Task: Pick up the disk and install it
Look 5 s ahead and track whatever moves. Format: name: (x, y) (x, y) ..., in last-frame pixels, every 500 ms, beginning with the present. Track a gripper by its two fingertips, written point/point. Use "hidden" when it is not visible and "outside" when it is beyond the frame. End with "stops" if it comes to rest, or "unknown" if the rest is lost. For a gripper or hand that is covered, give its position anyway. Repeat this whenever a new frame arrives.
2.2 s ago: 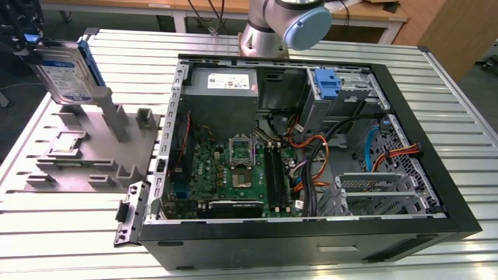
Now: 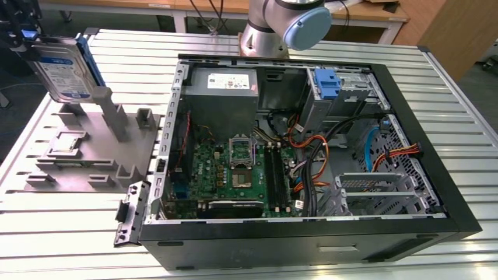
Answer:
hard disk in blue caddy: (65, 71) (65, 69) (64, 68) (64, 67) (63, 66) (63, 65) (61, 64) (60, 62) (60, 61) stops
gripper: (42, 52)/(35, 62) (41, 51)/(34, 61) (40, 50)/(33, 60) (40, 49)/(32, 59) (39, 48)/(32, 58) (38, 46)/(31, 56) (37, 45)/(30, 55) (36, 43)/(29, 53) (35, 41)/(28, 51) (34, 40)/(26, 50) (33, 38)/(25, 48)

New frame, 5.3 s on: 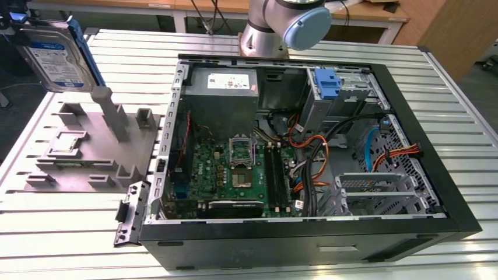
hard disk in blue caddy: (58, 57) (57, 56) (57, 56) (56, 55) (56, 54) (55, 52) (54, 51) (53, 48) (51, 46) (50, 44) (48, 41)
gripper: (32, 37)/(25, 47) (32, 37)/(24, 47) (31, 36)/(23, 46) (31, 35)/(23, 45) (31, 35)/(23, 45) (30, 33)/(22, 43) (29, 31)/(20, 41) (27, 28)/(19, 38) (25, 26)/(17, 36) (23, 23)/(15, 33) (22, 20)/(13, 30)

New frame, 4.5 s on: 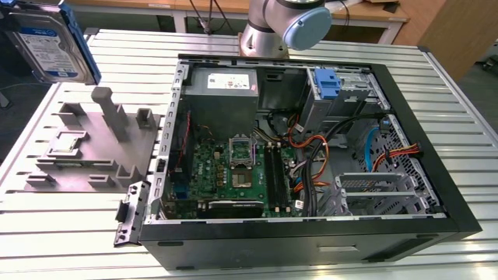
hard disk in blue caddy: (50, 44) (48, 41) (47, 39) (46, 36) (45, 34) (44, 32) (43, 31) (42, 30) (41, 29) stops
gripper: (23, 23)/(15, 33) (22, 20)/(13, 30) (20, 17)/(11, 27) (18, 14)/(9, 24) (16, 12)/(7, 21) (14, 9)/(5, 19) (14, 9)/(5, 19) (13, 6)/(3, 16) (12, 6)/(3, 16) (10, 3)/(0, 12) outside

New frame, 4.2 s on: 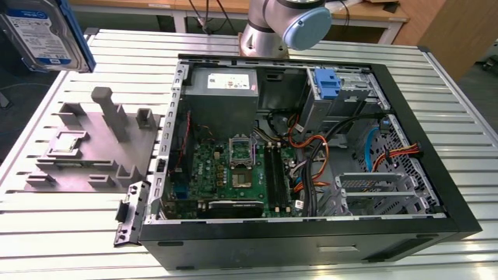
hard disk in blue caddy: (40, 28) (40, 26) (39, 25) (38, 23) (37, 21) stops
gripper: (11, 6)/(2, 15) (8, 0)/outside outside outside outside outside stops

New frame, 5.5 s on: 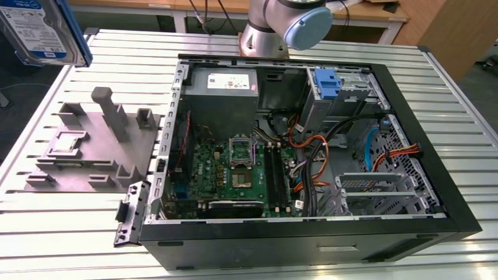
hard disk in blue caddy: (34, 19) (32, 15) (29, 11) (27, 8) (25, 6) (23, 8) (19, 4) stops

